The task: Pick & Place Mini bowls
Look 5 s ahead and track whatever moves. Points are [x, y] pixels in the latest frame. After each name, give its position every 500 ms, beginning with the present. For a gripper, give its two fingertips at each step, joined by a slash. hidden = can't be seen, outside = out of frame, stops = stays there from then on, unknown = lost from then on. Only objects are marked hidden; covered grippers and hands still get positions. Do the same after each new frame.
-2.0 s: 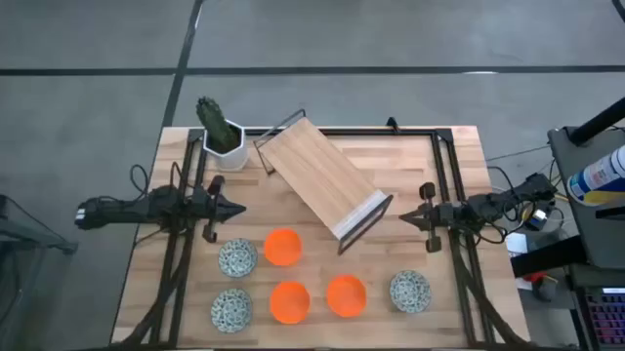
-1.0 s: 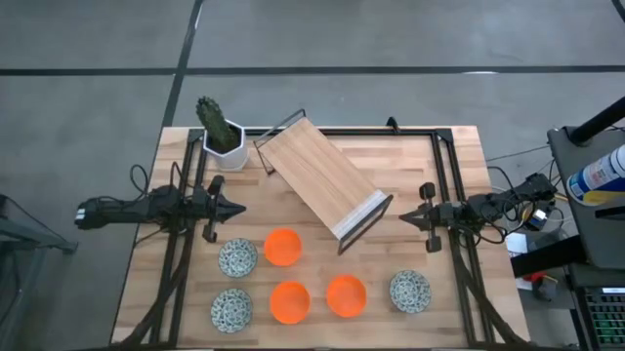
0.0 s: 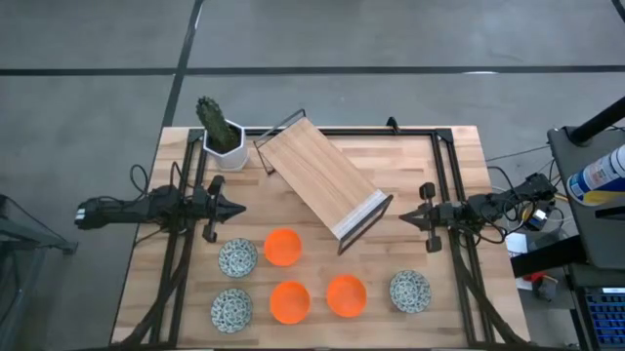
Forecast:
blue patterned bowl: [410, 292] [410, 292] [410, 292] [410, 292] [410, 292] [410, 292] [410, 293] [410, 293] [392, 269] [366, 217] [358, 204]
robot's right gripper: [399, 217]/[399, 217] [416, 227]/[416, 227] [420, 245]/[420, 244] [410, 264]/[410, 261] [419, 273]/[420, 264] [414, 277]/[415, 268] [413, 277]/[414, 270] [412, 279]/[412, 278] [397, 254]/[397, 254] [374, 197]/[374, 197] [361, 181]/[361, 181]

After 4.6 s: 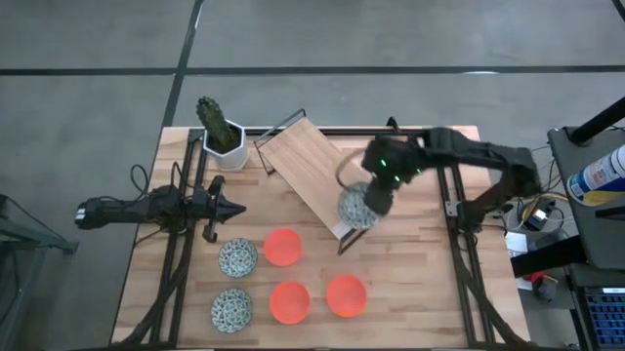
blue patterned bowl: [360, 206] [357, 204] [355, 202] [352, 200] stops
robot's right gripper: [369, 190]/[369, 190] [359, 182]/[359, 182] [356, 183]/[356, 183] [356, 187]/[357, 186] [354, 184]/[356, 176] [342, 173]/[344, 162] [339, 217]/[336, 205] [359, 293]/[351, 281] [363, 311]/[356, 301] [366, 315]/[358, 306] [361, 310]/[361, 309]

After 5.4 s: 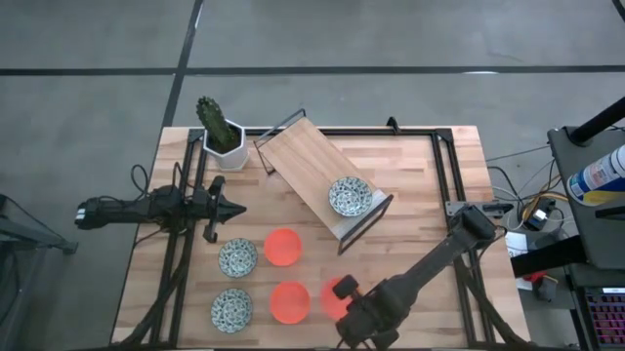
orange bowl: [341, 298] [316, 264] [302, 187] [304, 144] [308, 147] stops
robot's right gripper: [354, 316]/[354, 316] [330, 281]/[330, 281] [311, 204]/[311, 204] [311, 156]/[311, 156] [313, 166]/[313, 166] [316, 168]/[316, 168] [314, 170]/[313, 166] [307, 188]/[305, 181] [302, 245]/[299, 239] [301, 298]/[294, 289] [314, 308]/[304, 298]

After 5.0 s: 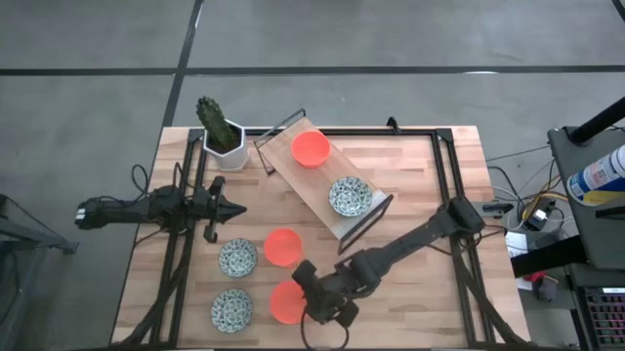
robot's left gripper: [246, 211]/[246, 211] [246, 210]/[246, 210] [246, 210]/[246, 210] [246, 210]/[246, 210] [246, 211]/[246, 211] [246, 211]/[246, 211] [246, 210]/[246, 210] [246, 210]/[246, 210] [245, 208]/[245, 208] [240, 197]/[239, 198] [241, 203]/[240, 210]
robot's right gripper: [314, 308]/[304, 298] [322, 296]/[321, 294] [364, 261]/[364, 261] [401, 235]/[401, 235] [403, 220]/[403, 220] [399, 227]/[399, 227] stops

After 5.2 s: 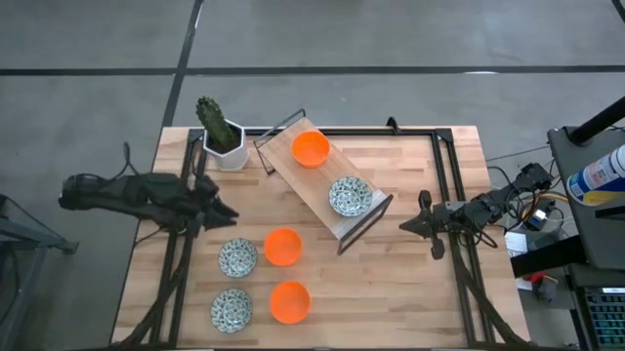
blue patterned bowl: [237, 257] [237, 257] [237, 257] [237, 257] [237, 257] [237, 254] [235, 248] [233, 244] [237, 242] [248, 241] [278, 235]
robot's left gripper: [242, 217]/[241, 225] [238, 256]/[239, 265] [250, 266]/[251, 277] [251, 261]/[252, 273] [252, 259]/[255, 270] [250, 259]/[254, 270] [249, 258]/[253, 269] [239, 255]/[242, 264] [240, 258]/[240, 258] [252, 261]/[252, 261] [273, 256]/[273, 256]

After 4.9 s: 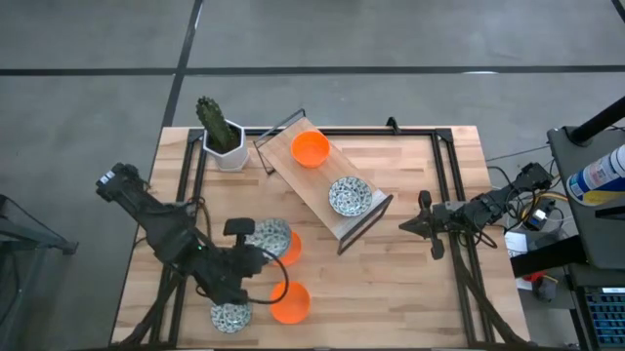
blue patterned bowl: [270, 240] [310, 216] [330, 202] [350, 188] stops
robot's left gripper: [269, 260]/[269, 260] [304, 237]/[304, 237] [339, 203]/[339, 203] [341, 204]/[341, 204] [342, 209]/[342, 209] [341, 210]/[341, 210] [342, 203]/[341, 206] [346, 200]/[345, 204] [344, 202]/[343, 206] [306, 205]/[305, 209] [272, 244]/[272, 248]

